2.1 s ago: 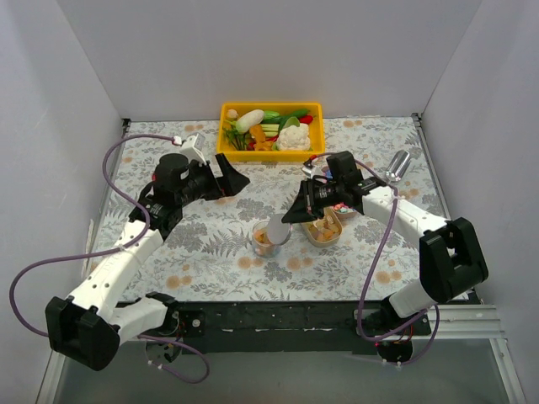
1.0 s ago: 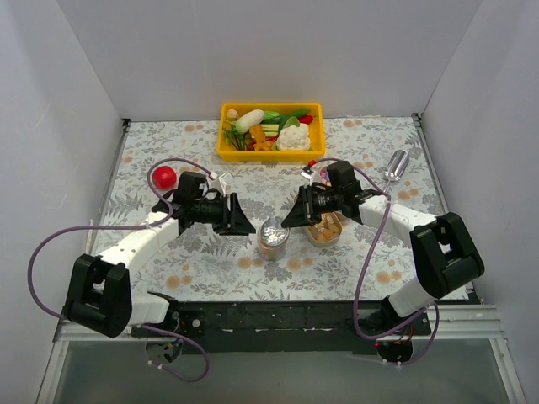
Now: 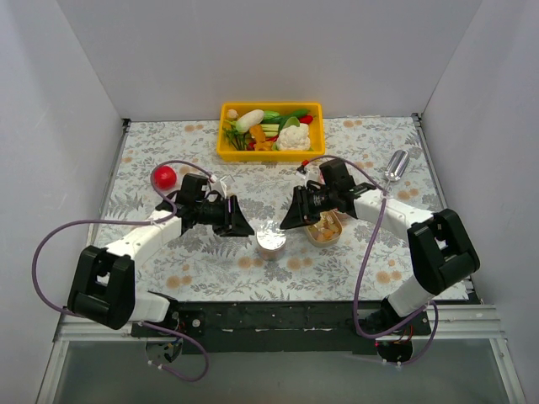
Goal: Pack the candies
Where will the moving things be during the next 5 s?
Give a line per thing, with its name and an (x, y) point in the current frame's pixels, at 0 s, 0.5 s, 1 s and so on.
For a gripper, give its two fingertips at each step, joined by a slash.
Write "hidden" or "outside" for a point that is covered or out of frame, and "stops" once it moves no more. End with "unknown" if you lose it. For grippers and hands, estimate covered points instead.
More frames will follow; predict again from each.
robot's left gripper: (248, 234)/(254, 232) (236, 234)/(247, 231) (247, 243)/(267, 249) (244, 256)/(270, 265) (241, 259)/(267, 272) (253, 255)/(278, 271) (253, 246)/(278, 262) (259, 244)/(283, 260) stops
robot's right gripper: (281, 225)/(284, 226) (279, 221)/(285, 222) (272, 182)/(285, 183) (282, 184)/(296, 185) (290, 183)/(303, 186) (291, 188)/(305, 192) (292, 198)/(305, 201) (282, 211)/(293, 212) (278, 220)/(286, 218) (277, 221)/(284, 220) (276, 218)/(279, 217)

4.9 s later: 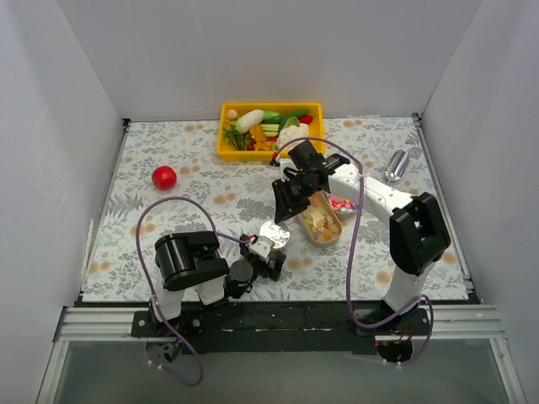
robot's right gripper: (276, 221)/(281, 219) (278, 213)/(279, 213) (276, 205)/(286, 201) (268, 222)/(276, 217) (269, 222)/(276, 217) (277, 223)/(280, 221) (283, 227)/(283, 227) (286, 245)/(287, 244) (278, 215)/(287, 213) (280, 228)/(283, 227) (286, 235)/(286, 235)

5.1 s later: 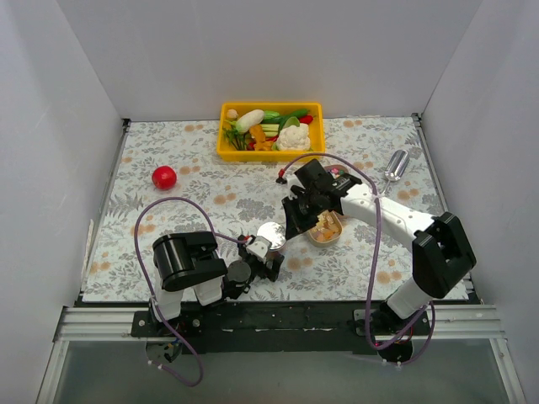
robot's right gripper: (286, 237)/(286, 237) (278, 215)/(286, 212) (277, 229)/(283, 226) (271, 237)/(283, 229) (273, 233)/(282, 227) (275, 229)/(282, 225) (280, 226)/(281, 226) (285, 234)/(285, 234) (289, 235)/(298, 231) (276, 229)/(281, 226) (283, 228)/(283, 228)

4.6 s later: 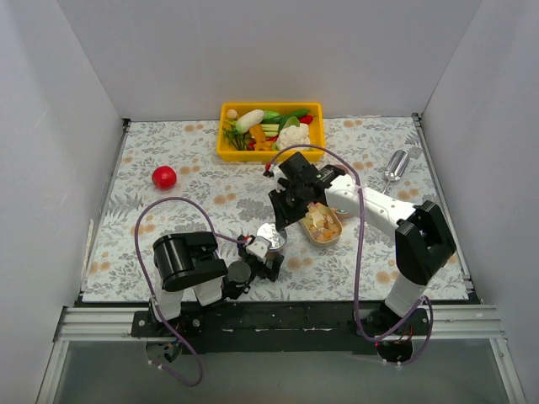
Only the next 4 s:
robot's left gripper: (259, 244)/(282, 258) (259, 244)/(282, 258) (260, 244)/(282, 259) (260, 245)/(282, 259) (259, 244)/(282, 258) (259, 244)/(282, 258) (259, 244)/(284, 260) (254, 241)/(280, 253) (257, 223)/(290, 231)
robot's right gripper: (277, 228)/(281, 227) (283, 229)/(283, 229) (285, 249)/(291, 245) (278, 229)/(282, 227) (281, 226)/(281, 226) (283, 231)/(283, 231) (294, 246)/(296, 246) (302, 229)/(316, 226) (322, 203)/(337, 203)

